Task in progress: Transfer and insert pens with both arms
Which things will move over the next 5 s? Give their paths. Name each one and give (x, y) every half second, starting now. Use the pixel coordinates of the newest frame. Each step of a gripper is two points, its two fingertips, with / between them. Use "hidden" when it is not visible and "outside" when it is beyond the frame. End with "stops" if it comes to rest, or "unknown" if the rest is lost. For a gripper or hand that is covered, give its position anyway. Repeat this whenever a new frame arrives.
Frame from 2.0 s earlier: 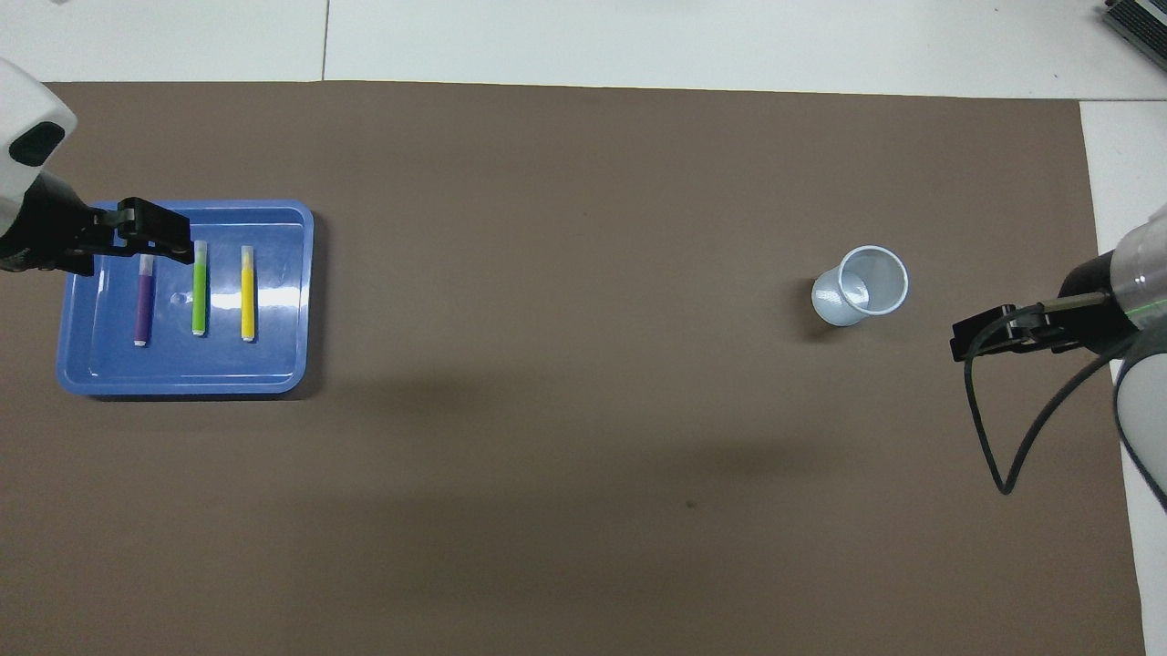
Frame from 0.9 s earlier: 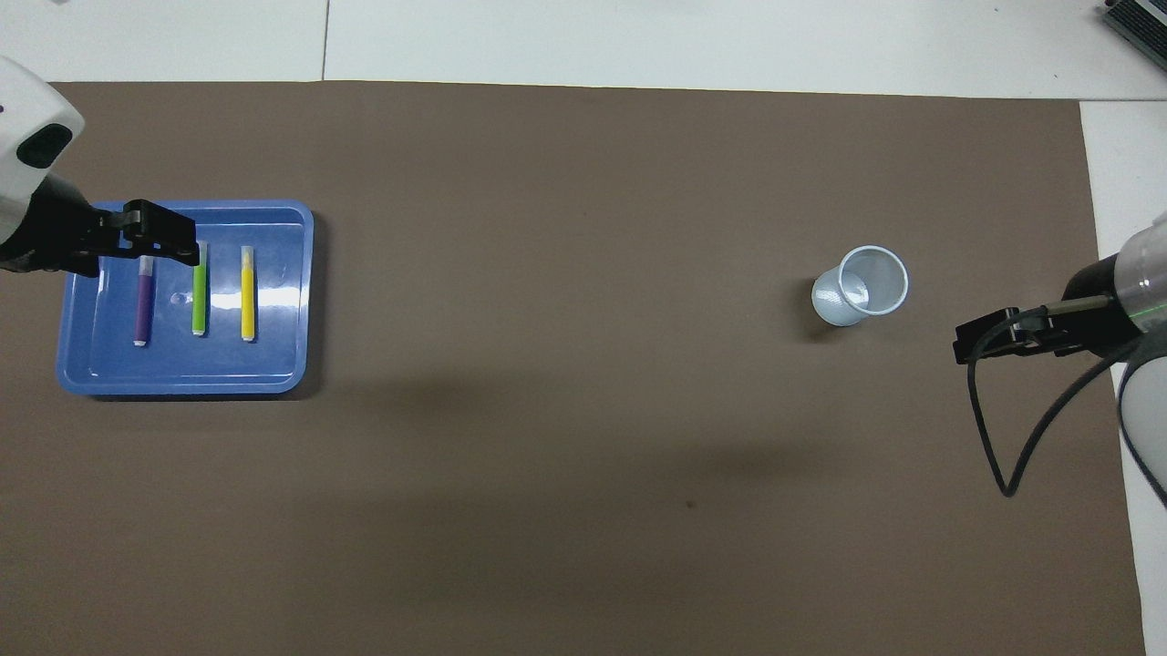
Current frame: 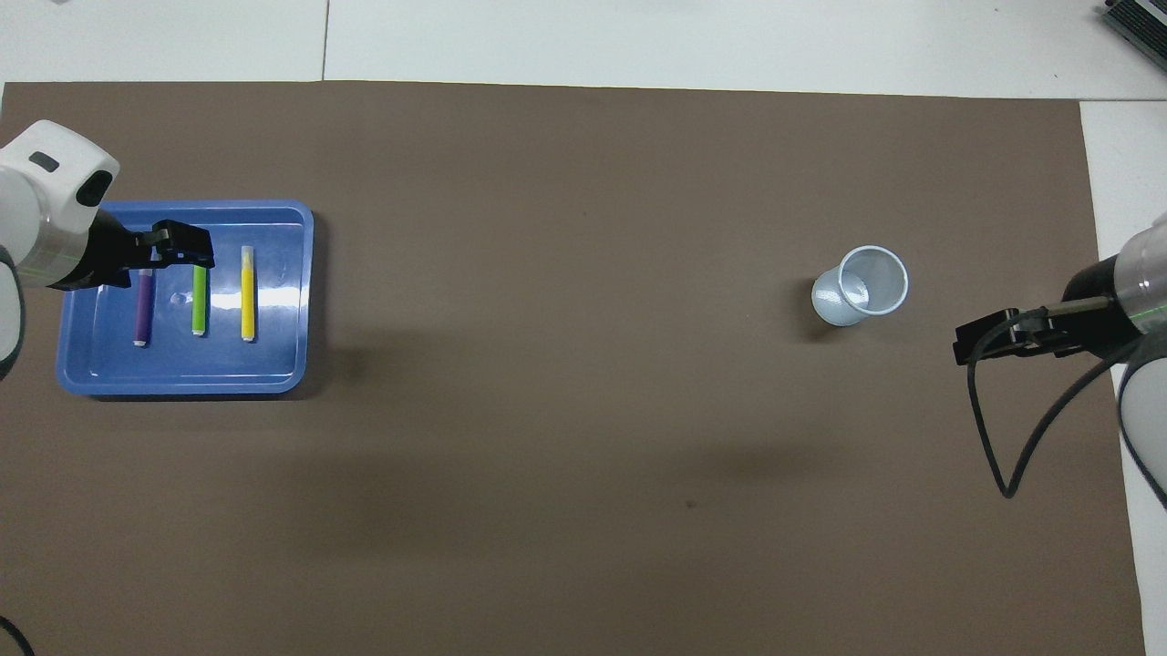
yellow pen: (248, 293) (248, 293) (248, 293) (248, 293) (248, 293) (245, 295) (225, 276) (250, 256) (332, 250) (437, 268) (558, 293)
robot's left gripper: (204, 257)/(125, 276) (242, 241)/(175, 257) (258, 252)/(193, 264) (278, 283)/(215, 288) (271, 284)/(228, 288) (255, 284)/(243, 285) (227, 263)/(215, 266) (249, 243)/(240, 251) (327, 234)/(321, 245) (433, 258)/(429, 270) (548, 284)/(547, 297)
robot's right gripper: (1054, 346)/(962, 353) (1053, 346)/(962, 353) (1054, 346)/(962, 353) (1054, 347)/(962, 353) (1054, 347)/(962, 353) (1054, 347)/(962, 353) (1054, 347)/(962, 354) (1049, 358)/(958, 365) (1063, 364)/(972, 368) (1065, 364)/(974, 368) (987, 348)/(913, 344)

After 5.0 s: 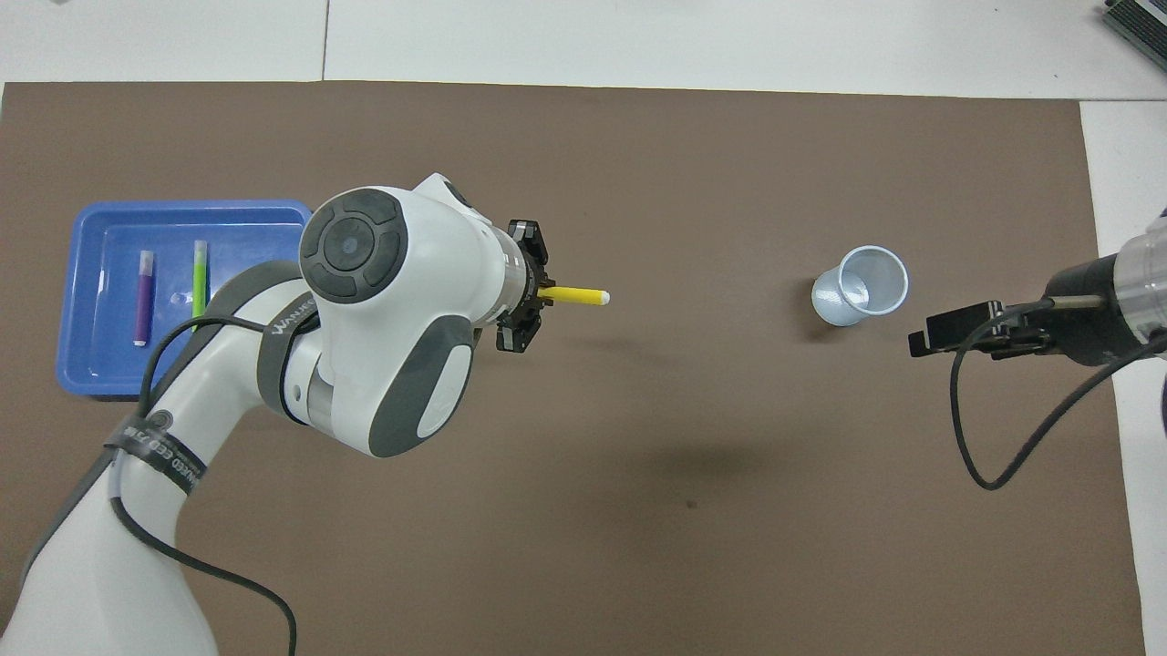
yellow pen: (560, 293) (618, 278) (684, 290) (721, 290) (726, 281) (729, 277) (735, 279) (734, 275) (733, 267) (806, 273) (892, 276)
robot's left gripper: (549, 284)/(548, 297) (601, 270)/(603, 284) (668, 276)/(671, 291) (710, 283)/(714, 298) (705, 275)/(709, 289) (712, 271)/(717, 286) (716, 272)/(720, 286) (714, 265)/(724, 294) (696, 236)/(718, 319) (622, 195)/(634, 277) (520, 188)/(512, 267)
robot's right gripper: (986, 347)/(912, 344) (896, 302)/(840, 290) (802, 277)/(744, 271) (775, 275)/(728, 271) (761, 275)/(733, 273) (752, 277)/(731, 276) (747, 277)/(735, 276) (748, 273)/(736, 272) (758, 261)/(745, 259) (830, 264)/(816, 265) (932, 266)/(916, 268)

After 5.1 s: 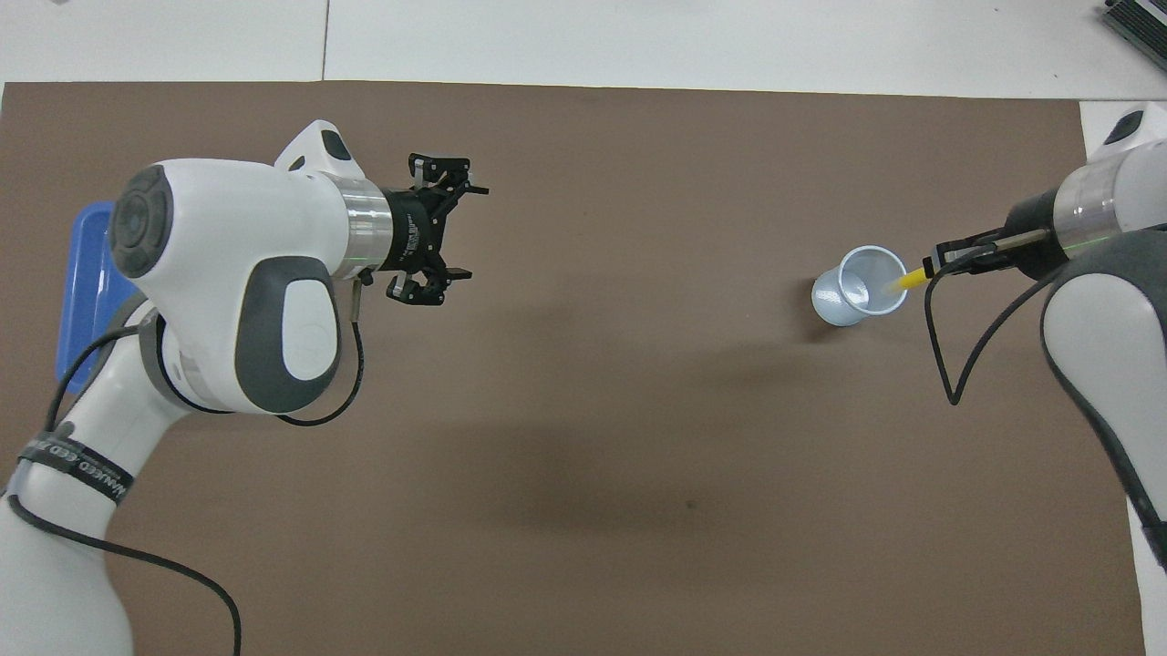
yellow pen: (915, 277) (895, 266) (880, 263) stops
robot's left gripper: (480, 189)/(467, 266) (371, 197)/(345, 268) (308, 225)/(266, 287) (304, 219)/(261, 280) (280, 223)/(229, 279) (196, 236)/(125, 261) (188, 244)/(116, 251) (208, 253)/(140, 254) (214, 272)/(149, 273) (223, 280)/(161, 282) (225, 285)/(171, 287)
robot's right gripper: (944, 265)/(928, 267) (921, 251)/(906, 254) (897, 250)/(884, 252) (913, 248)/(864, 257) (974, 251)/(909, 261) (1052, 286)/(968, 301) (1050, 298)/(964, 313) stops

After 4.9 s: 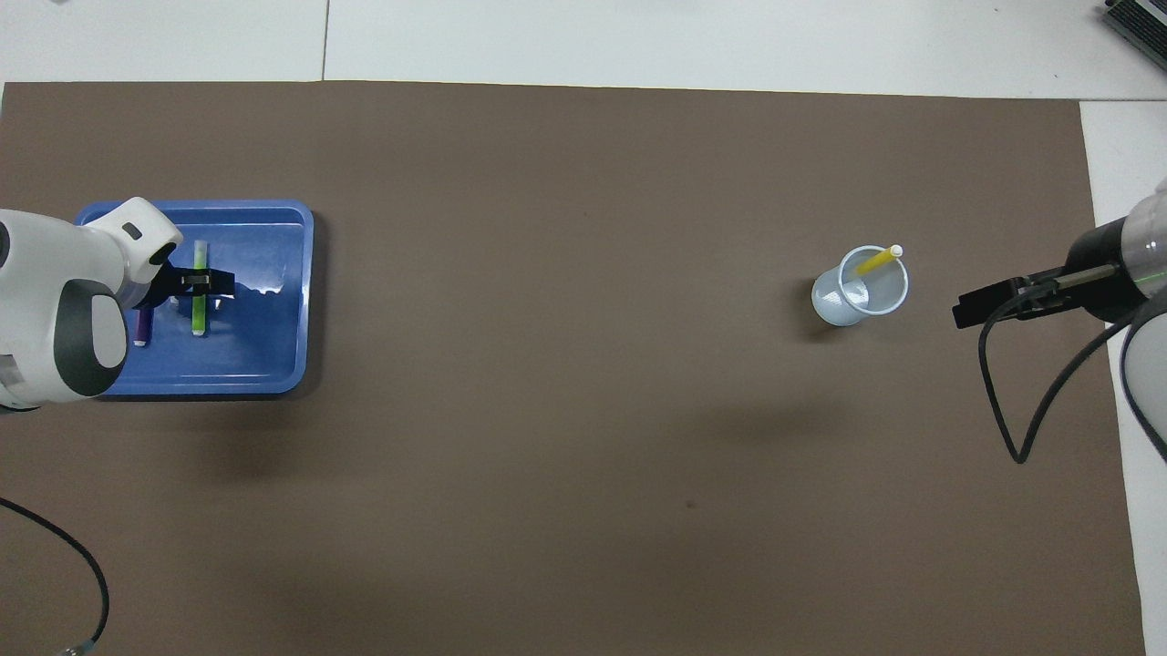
green pen: (201, 288) (201, 288) (204, 288) (182, 273) (209, 260) (299, 253) (426, 261) (566, 273) (649, 292) (708, 301) (725, 299)
robot's left gripper: (226, 285)/(169, 287) (218, 284)/(185, 285) (209, 284)/(198, 284) (186, 272)/(174, 273) (205, 252)/(194, 257) (300, 234)/(292, 245) (431, 252)/(427, 266) (563, 261)/(563, 275) (635, 280)/(637, 294) (702, 299)/(705, 314) (703, 292)/(707, 307)
robot's right gripper: (1046, 302)/(961, 316) (1046, 302)/(961, 317) (1046, 302)/(961, 317) (1046, 303)/(961, 317) (1046, 303)/(961, 317) (1041, 309)/(957, 323) (950, 318)/(885, 319) (839, 299)/(780, 289) (782, 288)/(726, 273) (759, 284)/(709, 274) (758, 285)/(717, 281)

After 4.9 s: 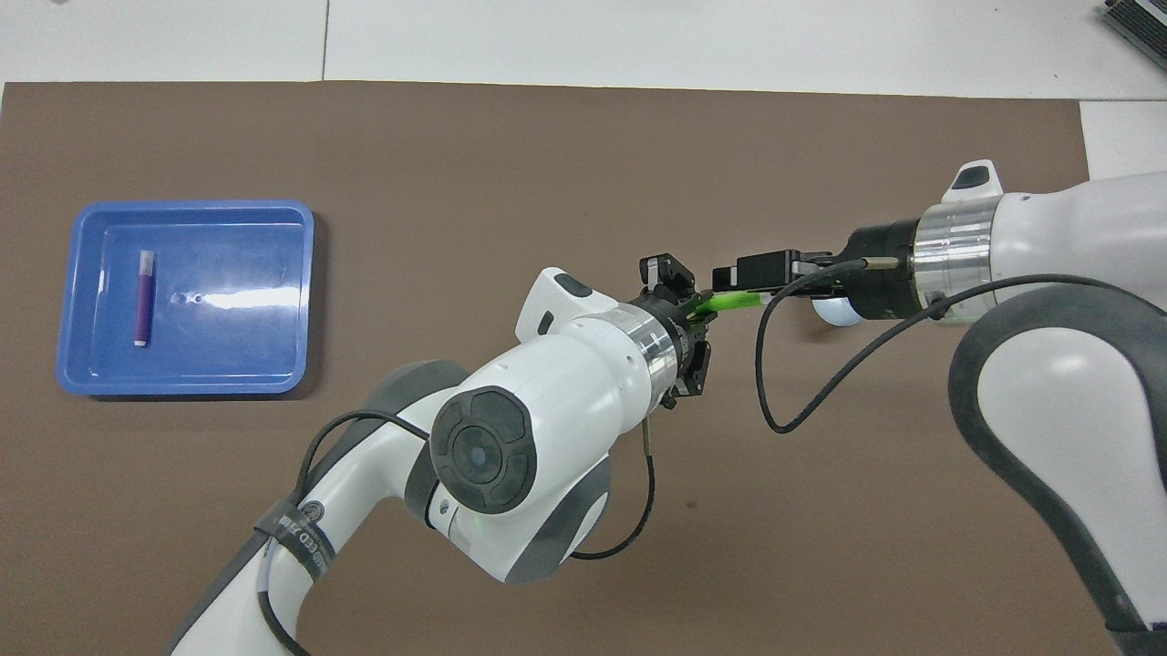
green pen: (724, 301) (729, 291) (731, 286) (733, 286) (752, 292) (836, 286) (882, 281) (886, 275) (876, 275) stops
robot's left gripper: (703, 293)/(707, 308) (704, 284)/(709, 299) (707, 280)/(711, 295) (707, 274)/(714, 298) (686, 247)/(701, 299) (592, 209)/(589, 275) (507, 177)/(492, 259) (386, 175)/(350, 245) (268, 176)/(220, 232) (207, 201)/(139, 229) (193, 224)/(118, 230)
robot's right gripper: (758, 285)/(717, 280) (750, 286)/(723, 283) (747, 285)/(735, 284) (748, 285)/(736, 285) (782, 285)/(770, 285) (888, 280)/(873, 282) (932, 269)/(917, 273) (915, 262)/(901, 266) (910, 261)/(879, 267) (976, 253)/(902, 267) (1038, 287)/(952, 299)

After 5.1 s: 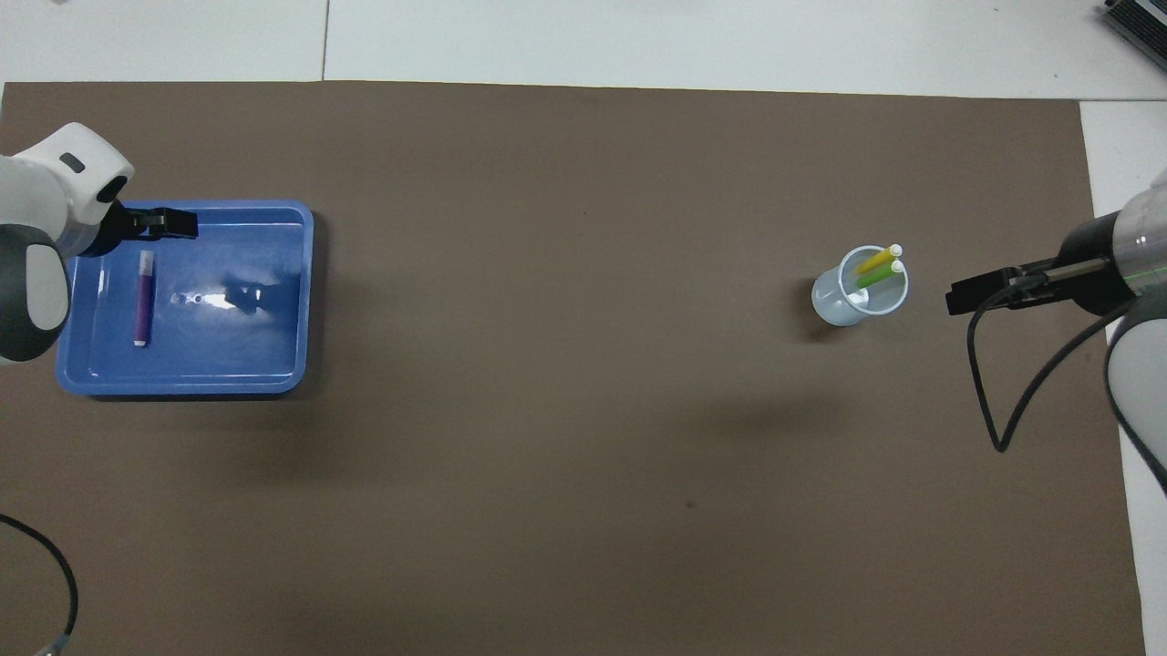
purple pen: (144, 299) (144, 299) (144, 299) (144, 299) (148, 299) (158, 285) (196, 263) (268, 258) (413, 279) (544, 293) (640, 294)
robot's left gripper: (183, 229)/(109, 233) (169, 259)/(100, 262) (169, 278)/(109, 281) (164, 287)/(119, 288) (154, 285)/(142, 286) (150, 275)/(138, 275) (190, 240)/(180, 246) (263, 240)/(255, 250) (403, 258)/(397, 270) (536, 281)/(535, 295) (615, 283)/(617, 297)
robot's right gripper: (1040, 291)/(954, 304) (1038, 298)/(952, 311) (1035, 299)/(949, 312) (1034, 300)/(948, 313) (1033, 302)/(947, 314) (1032, 304)/(946, 316) (1027, 311)/(942, 324) (1000, 316)/(917, 329) (917, 298)/(850, 302) (820, 283)/(762, 276) (754, 275)/(702, 262)

